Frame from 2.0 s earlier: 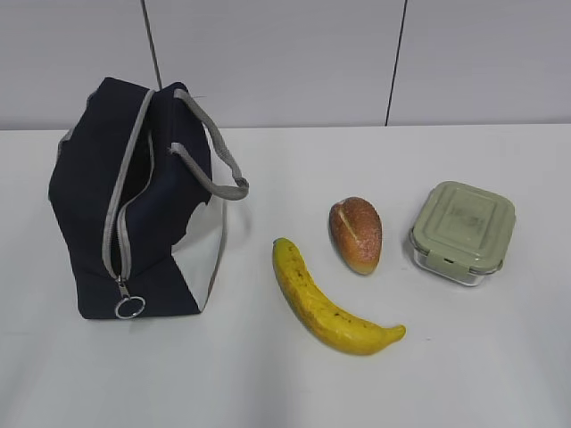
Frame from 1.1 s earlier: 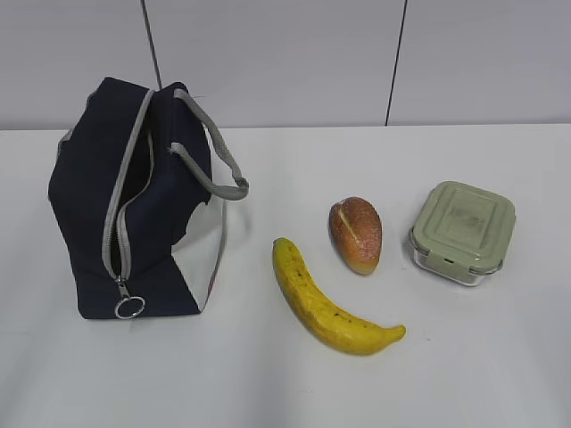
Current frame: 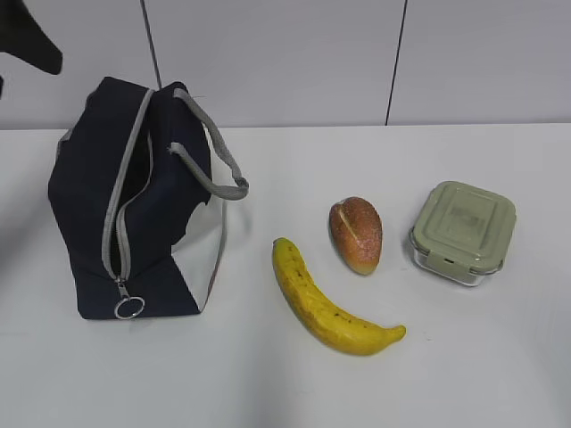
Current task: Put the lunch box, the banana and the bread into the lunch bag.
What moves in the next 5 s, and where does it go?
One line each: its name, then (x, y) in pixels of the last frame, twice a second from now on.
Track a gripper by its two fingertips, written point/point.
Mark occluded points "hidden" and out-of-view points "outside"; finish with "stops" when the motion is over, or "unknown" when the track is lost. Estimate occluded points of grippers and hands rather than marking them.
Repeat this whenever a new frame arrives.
robot's left gripper: (9, 86)/(53, 67) (79, 133)/(110, 123) (98, 125)/(98, 125) (103, 125)/(103, 125) (103, 127)/(103, 127) stops
robot's right gripper: outside outside outside outside outside outside (501, 225)/(546, 239) (548, 229)/outside (544, 228)/outside (503, 238)/(527, 263) (490, 227)/(512, 257)

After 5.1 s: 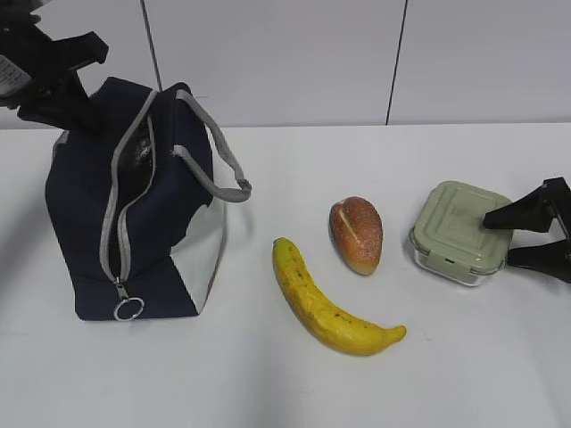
navy lunch bag: (140, 199) (140, 199) (141, 199) (143, 198) (145, 198) (155, 195) (161, 193) (167, 193) stops
green-lidded lunch box: (461, 233) (460, 231) (461, 219) (464, 198) (467, 177) (340, 106) (235, 103) (208, 139) (206, 170) (181, 203) (180, 208)
robot's left gripper: (103, 131)/(103, 131) (103, 131)/(103, 131) (103, 131)/(103, 131) (103, 132)/(103, 132) (110, 129)/(110, 129) (124, 121)/(124, 121) (131, 119)/(131, 119) (132, 119)/(132, 119) (132, 120)/(132, 120) (130, 118)/(130, 118) (126, 119)/(126, 119)
robot's right gripper: (488, 230)/(509, 260) (480, 237)/(495, 263) (480, 236)/(491, 256) (478, 237)/(488, 257) (486, 184)/(496, 206) (375, 96)/(387, 121) (249, 70)/(270, 98) (254, 156)/(279, 170) (196, 152)/(227, 160) (162, 190)/(194, 197) (186, 185)/(220, 187)

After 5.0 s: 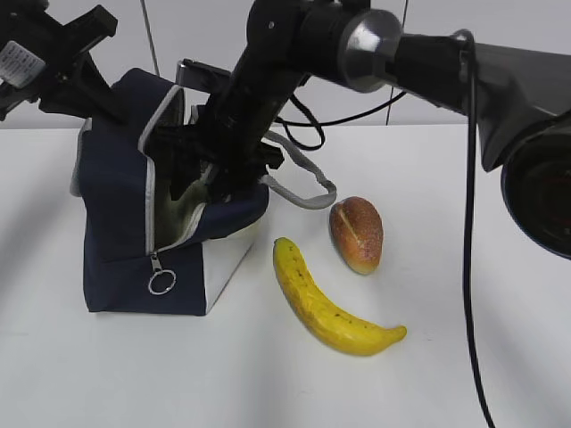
green-lidded lunch box: (181, 207) (172, 217) (170, 217) (170, 217) (170, 217) (170, 217) (170, 217) (170, 217) (171, 217) stops
yellow banana: (328, 309) (328, 309) (328, 309) (328, 309) (328, 309) (328, 308) (341, 294) (396, 241) (362, 210) (279, 191) (200, 177)
robot's right gripper: (183, 189)/(216, 191) (219, 71)/(255, 69) (288, 65)/(327, 55) (351, 240)/(385, 217) (324, 286)/(356, 260) (296, 326)/(327, 298) (307, 327)/(325, 309) (375, 280)/(392, 258) (324, 149)/(350, 134) (185, 99)/(216, 108) (154, 149)/(199, 160)

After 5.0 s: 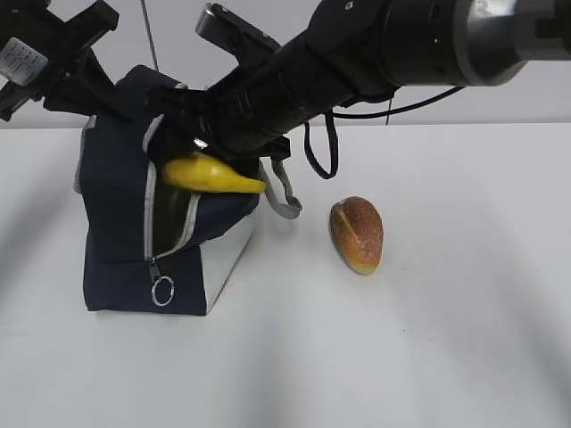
yellow banana: (203, 173) (171, 219) (165, 228) (164, 228) stops
brown bread roll: (356, 235) (356, 235) (356, 235) (356, 235) (355, 234) (351, 234) (346, 233) (365, 226) (361, 132) hidden hidden
robot's right gripper: (158, 151)/(199, 161) (142, 126)/(194, 129) (275, 171)/(319, 153) (346, 162)/(390, 146) (351, 192)/(395, 185) (337, 226)/(381, 221) (333, 237)/(374, 232) (352, 232)/(384, 225) (352, 139)/(387, 132) (229, 109)/(268, 106) (186, 146)/(231, 147)

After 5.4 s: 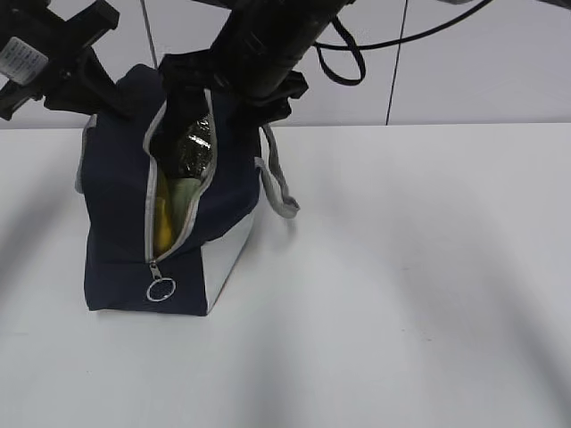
navy lunch bag: (168, 192) (168, 192) (168, 192) (168, 192) (190, 174) (252, 129) (272, 163) (273, 177) (274, 185) stops
green-lidded lunch box: (178, 217) (178, 217) (178, 217) (178, 217) (196, 210) (254, 167) (277, 198) hidden hidden hidden hidden
yellow banana: (161, 224) (161, 224) (161, 224) (161, 224) hidden (252, 177) (270, 204) (272, 200) stops
robot's left gripper: (132, 115)/(132, 115) (132, 116)/(132, 116) (132, 116)/(132, 116) (132, 116)/(132, 116) (150, 99)/(150, 99) (196, 58)/(196, 58) (224, 83)/(224, 83) (233, 98)/(233, 98) (205, 115)/(221, 82) (114, 95)/(139, 72) (83, 68)/(113, 52)
robot's right gripper: (180, 131)/(234, 129) (234, 105)/(274, 103) (246, 117)/(281, 116) (244, 142)/(262, 142) (262, 123)/(263, 123) (322, 51)/(322, 51) (331, 97)/(331, 97) (321, 100)/(333, 100) (307, 89)/(348, 88) (308, 49)/(354, 37) (321, 101)/(367, 73)

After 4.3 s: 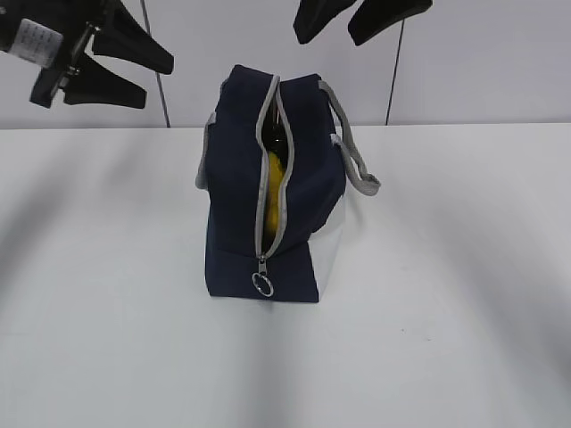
robot's left gripper: (152, 99)/(173, 71) (82, 72)/(109, 50) (101, 70)/(130, 55) (100, 133)/(130, 123) (97, 134)/(127, 126) (98, 128)/(128, 120) (99, 120)/(129, 113) (98, 128)/(129, 121) stops
robot's right gripper: (308, 38)/(353, 38) (302, 72)/(349, 48) (329, 136)/(374, 105) (324, 194)/(368, 160) (335, 215)/(380, 181) (325, 280)/(363, 247) (304, 296)/(336, 259) (274, 316)/(302, 284) (254, 311)/(277, 287) (252, 303)/(268, 287) (262, 287)/(266, 284)

